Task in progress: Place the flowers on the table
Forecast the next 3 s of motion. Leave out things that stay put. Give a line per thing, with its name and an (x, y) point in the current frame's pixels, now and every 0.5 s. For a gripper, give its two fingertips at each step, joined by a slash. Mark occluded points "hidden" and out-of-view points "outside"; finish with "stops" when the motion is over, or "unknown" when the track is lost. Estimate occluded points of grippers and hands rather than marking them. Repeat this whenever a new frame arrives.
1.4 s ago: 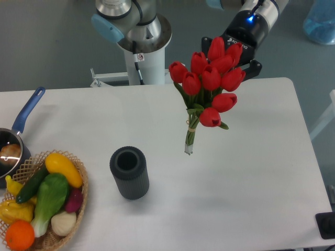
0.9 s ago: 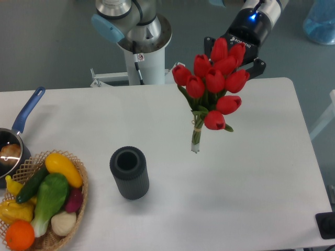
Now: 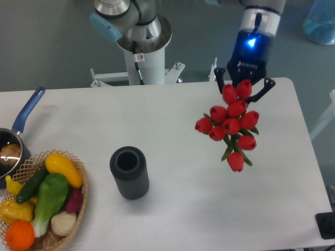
red tulip bouquet: (231, 124) (215, 155) (207, 172) (204, 178) (203, 181) stops
gripper: (241, 116)/(230, 113) (225, 148)/(216, 145) (216, 164)/(208, 160) (214, 168)/(207, 163) (213, 171)/(206, 167) (213, 176)/(206, 171) (224, 179)/(202, 165)

